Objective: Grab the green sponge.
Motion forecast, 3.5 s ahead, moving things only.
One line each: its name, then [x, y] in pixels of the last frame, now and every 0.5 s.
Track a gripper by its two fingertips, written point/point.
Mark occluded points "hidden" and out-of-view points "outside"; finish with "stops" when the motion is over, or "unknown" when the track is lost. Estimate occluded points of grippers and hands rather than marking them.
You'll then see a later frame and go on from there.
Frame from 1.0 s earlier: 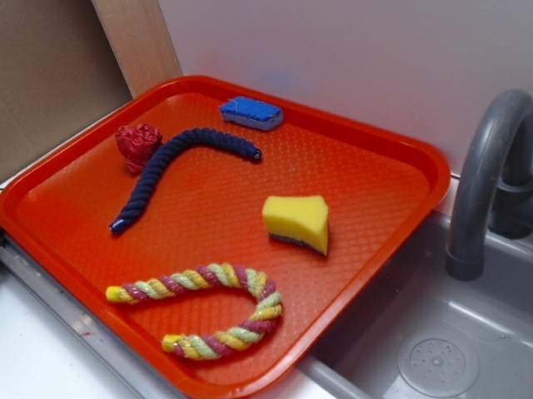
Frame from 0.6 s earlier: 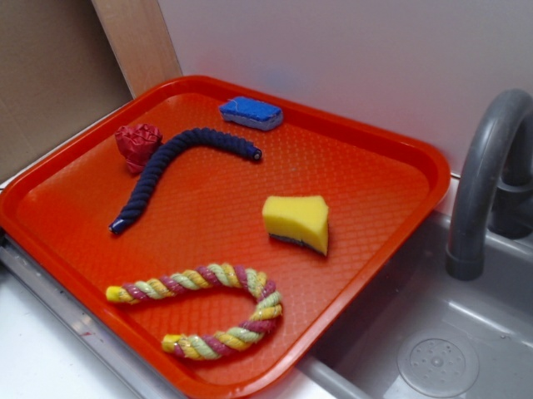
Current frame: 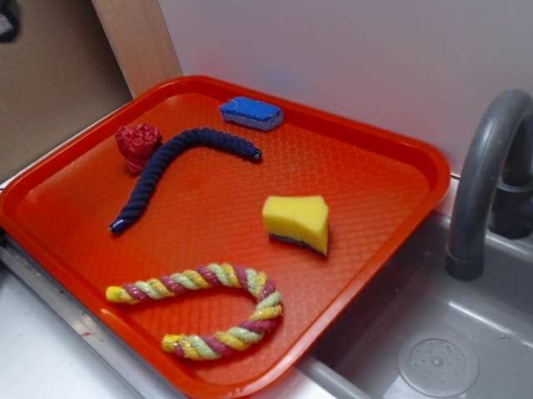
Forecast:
yellow sponge with dark green scouring pad: [297, 224] [297, 224] [298, 225] [299, 225] [300, 226] [283, 205] [184, 84] [72, 2]
robot's right gripper: outside/[19, 20] [189, 50]/[159, 97] [286, 124]/[255, 170] [311, 184]/[282, 229] [317, 223]/[291, 264] [311, 228]/[296, 256] [216, 108]/[215, 132] outside/[55, 3]

